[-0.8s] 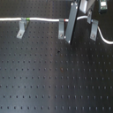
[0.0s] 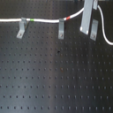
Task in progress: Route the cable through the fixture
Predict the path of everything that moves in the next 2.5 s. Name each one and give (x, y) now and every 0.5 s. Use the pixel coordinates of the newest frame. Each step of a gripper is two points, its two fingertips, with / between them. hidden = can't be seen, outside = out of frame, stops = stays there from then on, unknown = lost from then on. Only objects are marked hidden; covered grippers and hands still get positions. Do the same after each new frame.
white cable: (67, 18) (65, 19) (63, 20) (62, 20) (62, 21) (63, 21)
robot gripper: (95, 9)/(96, 6) (90, 13)/(91, 9) (89, 17)/(90, 14) (89, 21)/(89, 18) (88, 20)/(89, 17) (87, 19)/(88, 15)

